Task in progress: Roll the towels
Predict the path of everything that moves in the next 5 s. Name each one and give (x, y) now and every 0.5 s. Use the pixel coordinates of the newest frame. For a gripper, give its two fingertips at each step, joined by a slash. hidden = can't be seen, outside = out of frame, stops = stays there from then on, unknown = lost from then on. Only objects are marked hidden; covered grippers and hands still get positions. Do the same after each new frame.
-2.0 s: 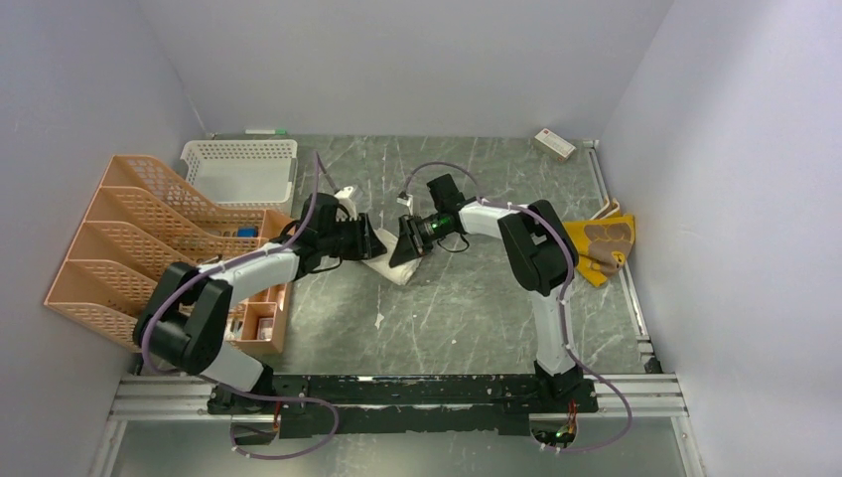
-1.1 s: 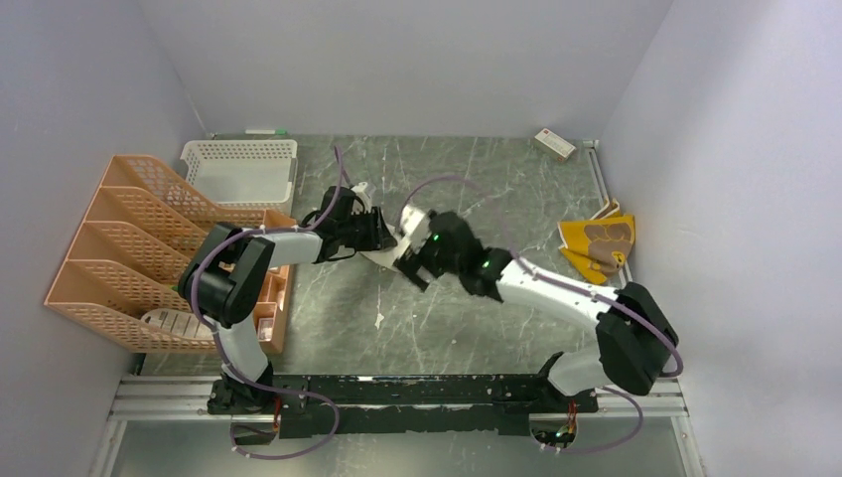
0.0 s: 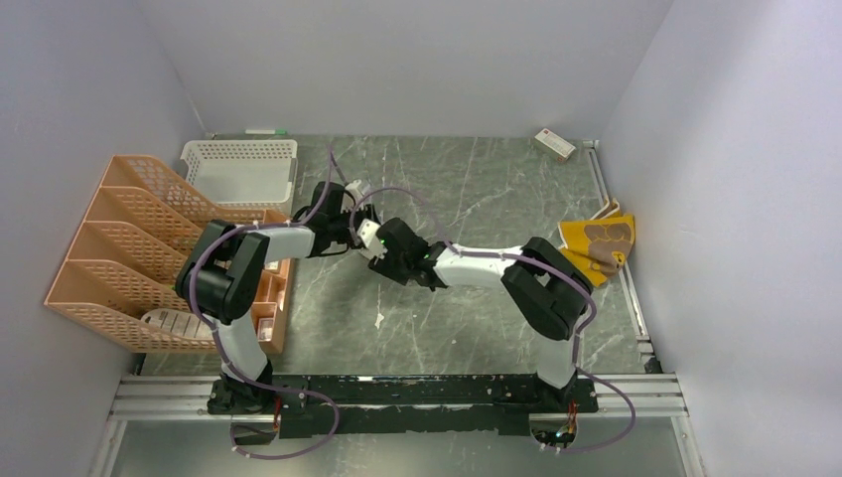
white rolled towel: (388, 249) (395, 239) (404, 229) (405, 233) (406, 238) (405, 243) (401, 239) (384, 200) (281, 155) (268, 168) (274, 169)
robot's left gripper: (381, 242)/(391, 241) (350, 195)/(361, 194) (353, 250)/(376, 243) (387, 241)/(409, 228) (384, 248)/(404, 227) (387, 246)/(404, 222) (398, 230)/(400, 227) (381, 180)/(384, 179) (275, 117)/(280, 117) (260, 138)/(265, 139) (277, 144)/(282, 144)
robot's right gripper: (397, 268)/(408, 246) (406, 252)/(413, 245) (414, 237)/(419, 236) (413, 243)/(418, 243) (414, 246)/(419, 245) (409, 254)/(413, 252) (405, 256)/(409, 254) (416, 221)/(435, 211) (442, 228)/(466, 214) (442, 244)/(465, 228) (444, 248)/(467, 232)

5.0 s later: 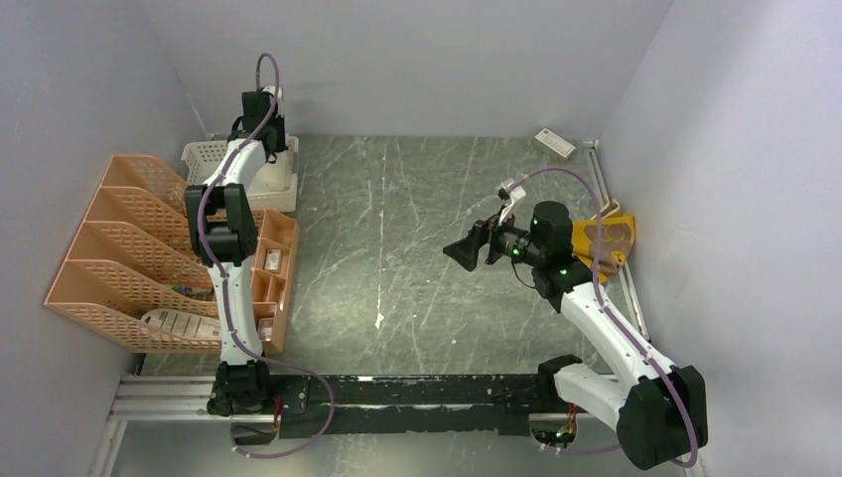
yellow and brown bear towel: (599, 246) (599, 246) (599, 246) (599, 246) (599, 246) (597, 246) (589, 241) (580, 236) (379, 167) (406, 196) (437, 213)
robot's left gripper: (278, 144)/(282, 145) (282, 167)/(288, 167) (267, 159)/(297, 157) (253, 131)/(288, 124) (338, 203)/(366, 203) (338, 203)/(367, 204) (339, 204)/(367, 206) (329, 199)/(359, 203) (228, 181)/(264, 171) (255, 196)/(285, 188) (337, 229)/(366, 231)
robot's right gripper: (444, 248)/(467, 232) (444, 249)/(467, 233) (446, 244)/(472, 230) (517, 187)/(550, 202) (553, 220)/(585, 230) (549, 217)/(576, 223) (558, 229)/(572, 233) (546, 223)/(547, 223) (355, 121)/(356, 121) (511, 183)/(513, 184) (472, 202)/(509, 203)

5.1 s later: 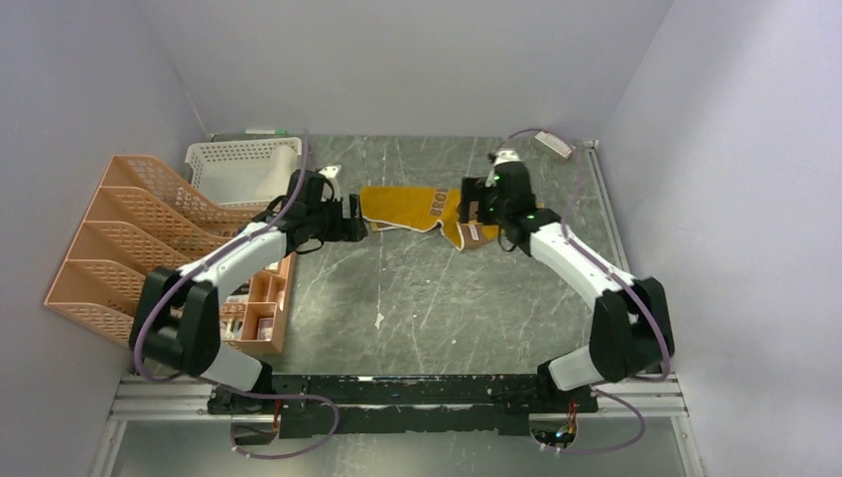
yellow and brown bear towel: (437, 213) (437, 213) (437, 213) (438, 213) (439, 213) (440, 213) (441, 213) (431, 211) (399, 211) (422, 246) (445, 280)
robot's left gripper: (336, 231)/(365, 232) (342, 220)/(370, 217) (346, 206)/(370, 200) (346, 198)/(362, 194) (342, 209)/(365, 202) (355, 205)/(371, 198) (357, 210)/(369, 205) (361, 216)/(361, 216) (301, 174)/(301, 174) (287, 162)/(287, 162) (298, 245)/(298, 245)
robot's right gripper: (461, 208)/(496, 207) (452, 230)/(478, 225) (456, 229)/(474, 225) (464, 222)/(466, 221) (470, 217)/(472, 217) (474, 217)/(475, 217) (473, 218)/(475, 217) (481, 213)/(483, 213) (518, 193)/(520, 193) (550, 176)/(552, 176) (577, 218)/(579, 218)

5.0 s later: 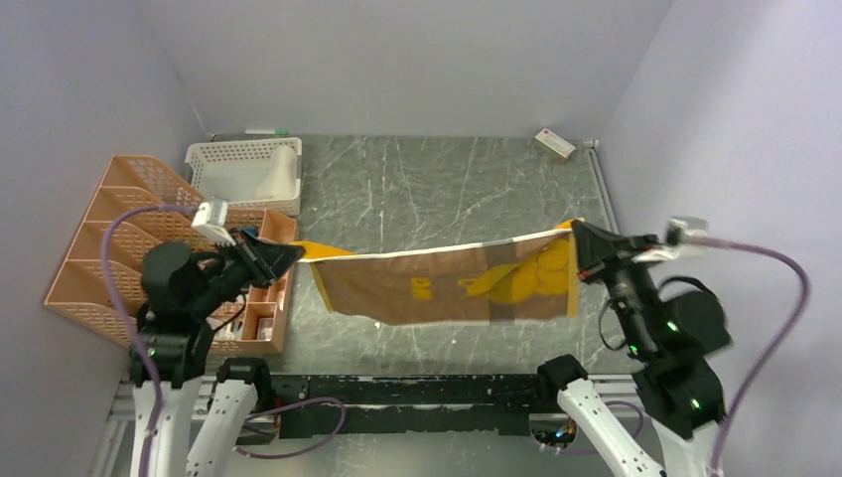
yellow and brown bear towel: (445, 281) (436, 255) (427, 230) (425, 217) (431, 217) (439, 216) stops
robot's left gripper: (299, 245)/(299, 245) (330, 234)/(330, 234) (336, 167)/(356, 155) (333, 184)/(359, 178) (343, 228)/(369, 222) (344, 226)/(370, 218) (346, 182)/(368, 178) (348, 172)/(365, 169) (353, 170)/(366, 170) (354, 172)/(365, 172) (360, 174)/(360, 174)
robot's right gripper: (575, 218)/(577, 218) (514, 215)/(516, 216) (499, 155)/(526, 170) (507, 177)/(534, 187) (476, 225)/(500, 234) (497, 213)/(521, 226) (500, 179)/(528, 184) (512, 165)/(538, 171) (511, 172)/(537, 178) (512, 173)/(539, 179) (517, 168)/(546, 174)

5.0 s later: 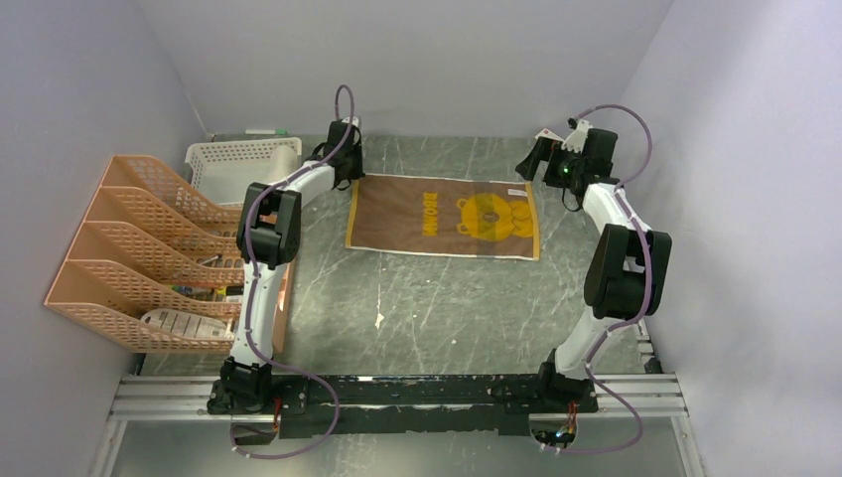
robot's left gripper: (360, 174)/(360, 174) (361, 174)/(361, 174) (361, 175)/(361, 175) (361, 175)/(361, 175) (360, 174)/(360, 174) (358, 144)/(358, 144) (357, 183)/(357, 183) (352, 196)/(352, 196) (351, 209)/(351, 209) (350, 208)/(350, 208) (347, 215)/(352, 216)
robot's right gripper: (517, 168)/(546, 174) (522, 172)/(549, 179) (525, 185)/(540, 188) (528, 186)/(532, 187) (527, 185)/(528, 185) (530, 159)/(532, 159) (536, 185)/(537, 185) (534, 216)/(536, 217) (534, 228)/(536, 229) (536, 231)/(537, 231) (526, 235)/(544, 240)

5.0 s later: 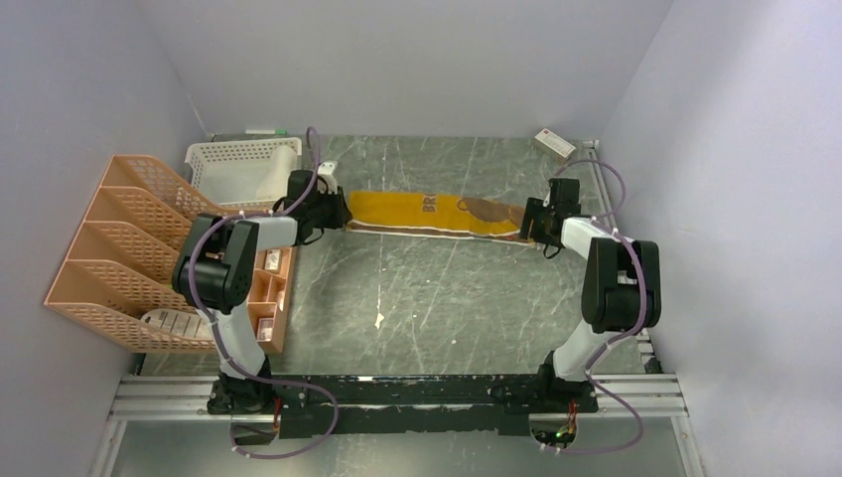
yellow and brown bear towel: (441, 216) (441, 216) (441, 216) (441, 216) (457, 220) (465, 221) (457, 219) (449, 217) stops
robot's left gripper: (346, 215)/(352, 216) (332, 198)/(360, 201) (339, 212)/(365, 213) (335, 203)/(362, 204) (331, 196)/(358, 197) (328, 192)/(355, 192) (329, 195)/(356, 196) (330, 204)/(356, 204) (329, 204)/(354, 203) (346, 208)/(369, 207) (407, 219)/(422, 215)
robot's right gripper: (522, 234)/(546, 240) (528, 207)/(555, 217) (529, 216)/(542, 222) (526, 217)/(534, 221) (534, 227)/(536, 228) (584, 220)/(586, 221) (490, 184)/(491, 185) (421, 193)/(422, 193) (395, 194)/(423, 199) (437, 131)/(465, 137) (460, 193)/(486, 199)

